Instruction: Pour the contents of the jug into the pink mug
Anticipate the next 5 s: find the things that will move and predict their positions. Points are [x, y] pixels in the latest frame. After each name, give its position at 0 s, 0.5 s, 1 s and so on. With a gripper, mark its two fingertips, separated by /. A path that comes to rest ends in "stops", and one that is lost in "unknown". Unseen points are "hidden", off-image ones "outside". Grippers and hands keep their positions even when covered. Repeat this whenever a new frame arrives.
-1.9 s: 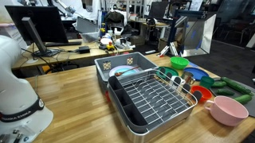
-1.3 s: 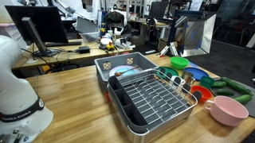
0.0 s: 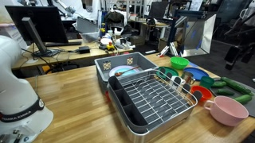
gripper: [243, 61]/[229, 68] [240, 61]/[226, 67] [221, 64]/[210, 69] [208, 64]/[199, 69] [203, 70]/[194, 74] [203, 70]/[194, 73] [202, 72]/[193, 75] [200, 74]/[191, 78] [200, 76]/[190, 80] [199, 78]/[190, 81] [197, 76]/[188, 79]

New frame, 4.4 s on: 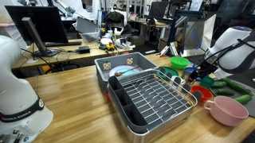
stainless steel jug: [188, 78] [188, 78] [188, 78] [187, 77] [186, 77] [186, 77] [186, 76] [186, 74] [189, 70] [200, 71] [211, 71]
gripper: [200, 78]/[190, 81] [198, 76]/[188, 79] [195, 77]/[186, 80] [196, 78]/[187, 81] [194, 79]/[187, 82] [191, 81]/[189, 81] [191, 81]/[190, 81] [192, 77]/[191, 78] [193, 71]/[191, 72] [206, 69]/[205, 70] [222, 69]/[220, 70]

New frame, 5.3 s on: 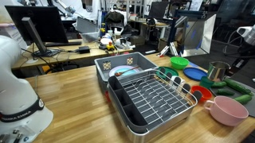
stainless steel jug: [218, 72] [219, 73] [220, 75] [229, 72] [235, 75] [241, 78] [247, 81] [251, 83] [251, 86] [253, 95] hidden
gripper: [229, 73]/[228, 74] [230, 74]/[229, 76] [232, 76]/[231, 78] [242, 73]/[241, 75] outside outside outside outside outside outside outside

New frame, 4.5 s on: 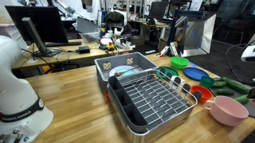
stainless steel jug: [253, 95] hidden hidden hidden hidden [249, 88] [248, 87] [246, 85] [245, 84] hidden hidden
gripper: outside outside outside outside outside outside outside outside outside [252, 73]/outside [250, 71]/[253, 72]

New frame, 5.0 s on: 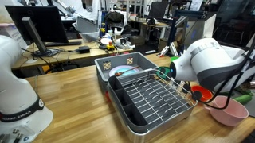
gripper: [250, 71]/[253, 72] [250, 73]/[253, 74] [249, 72]/[253, 74] [249, 71]/[253, 72] [250, 71]/[253, 72] [250, 69]/[253, 70] [251, 68]/[253, 69] [252, 67]/outside [253, 66]/outside [251, 66]/[253, 68] [247, 70]/[251, 72]

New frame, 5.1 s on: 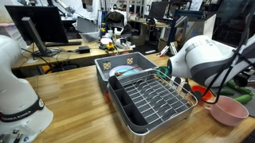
stainless steel jug: [241, 79] [241, 69] [231, 66] [220, 64] [211, 62] [210, 60] [205, 51] [195, 55] [188, 63] [187, 70] [186, 73]
gripper: [251, 69]/[253, 71] outside [244, 61]/[246, 63] [224, 57]/[225, 59] [222, 57]/[222, 59] [221, 57]/[222, 59] [215, 48]/[216, 49] [202, 53]/[203, 54] [195, 63]/[196, 64] [195, 68]/[196, 69] [194, 73]/[194, 74]

